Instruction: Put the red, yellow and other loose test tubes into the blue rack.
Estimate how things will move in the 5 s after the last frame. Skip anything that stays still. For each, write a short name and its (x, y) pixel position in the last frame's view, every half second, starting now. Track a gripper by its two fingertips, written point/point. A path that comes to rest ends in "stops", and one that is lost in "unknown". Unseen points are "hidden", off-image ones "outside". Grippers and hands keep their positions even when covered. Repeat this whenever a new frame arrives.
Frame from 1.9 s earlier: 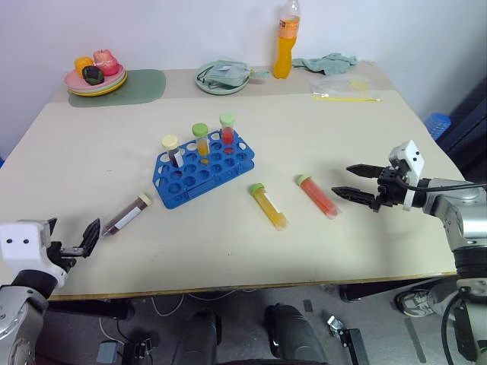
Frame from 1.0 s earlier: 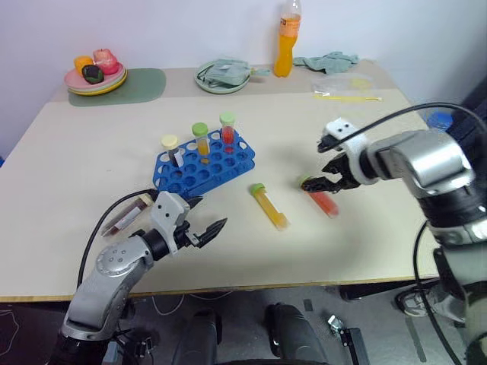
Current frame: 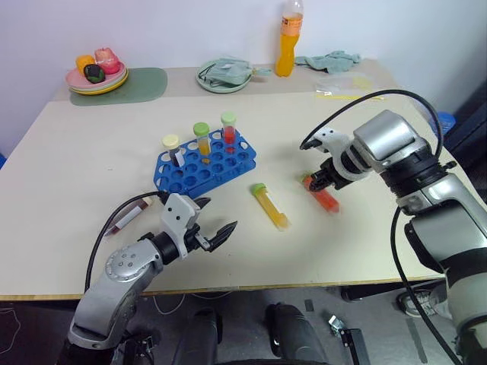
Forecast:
red test tube with light green cap: (320, 193) (251, 134) (241, 131) (239, 133) (236, 134) (238, 141) (237, 148) (238, 149) (238, 149) (238, 149) hidden
yellow test tube with green cap: (269, 207) (269, 207) (267, 207) (266, 207) (266, 207) (266, 207) (266, 207) (266, 207) (266, 207) (260, 200) (217, 149)
left gripper: (211, 198)/(237, 221) (193, 192)/(219, 210) (188, 190)/(215, 208) (187, 189)/(215, 207) (187, 188)/(215, 206) (187, 188)/(215, 206) (188, 190)/(215, 208) (190, 195)/(215, 214) (193, 205)/(219, 226) (193, 208)/(219, 230) (182, 205)/(208, 225)
right gripper: (310, 189)/(312, 176) (243, 131)/(256, 125) (234, 126)/(247, 122) (233, 128)/(246, 124) (230, 128)/(243, 125) (229, 134)/(246, 129) (227, 147)/(251, 136) (245, 183)/(267, 170) (252, 204)/(266, 191) (252, 202)/(261, 189) (210, 151)/(224, 142)

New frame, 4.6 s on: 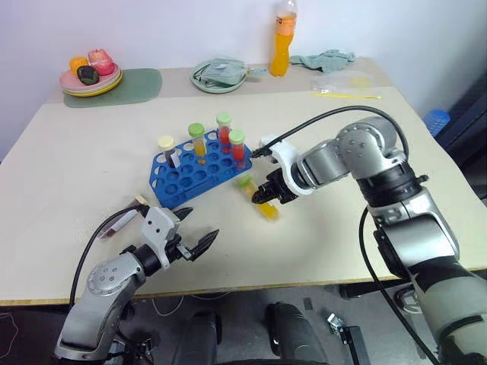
yellow test tube with green cap: (258, 198) (206, 137) (206, 147) (206, 154) (209, 160) (205, 160) (208, 160) (215, 158) stops
brown test tube with cream cap: (123, 217) (123, 217) (123, 217) (123, 217) (122, 218) (118, 220) (118, 202) (117, 158) (166, 156) (188, 157) (185, 160)
left gripper: (193, 208)/(219, 230) (179, 204)/(205, 224) (177, 203)/(203, 222) (175, 201)/(202, 219) (158, 202)/(184, 213) (124, 213)/(138, 217) (117, 202)/(128, 208) (112, 159)/(129, 165) (162, 154)/(175, 158) (185, 153)/(196, 156) (180, 157)/(193, 160)
right gripper: (252, 201)/(259, 188) (200, 138)/(215, 130) (201, 147)/(214, 139) (196, 154)/(210, 142) (190, 163)/(213, 139) (218, 189)/(232, 158) (223, 200)/(236, 168) (232, 203)/(247, 175) (234, 206)/(249, 179) stops

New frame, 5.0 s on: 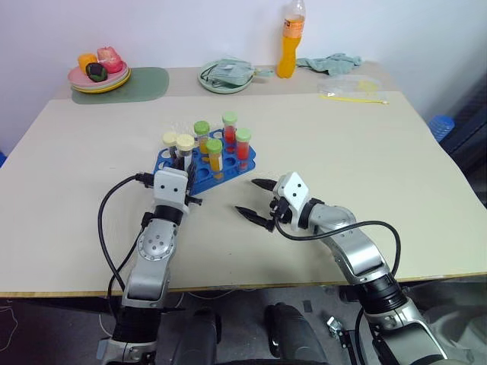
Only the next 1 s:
left gripper: (180, 157)/(193, 160) (184, 155)/(196, 159) (170, 165)/(208, 173)

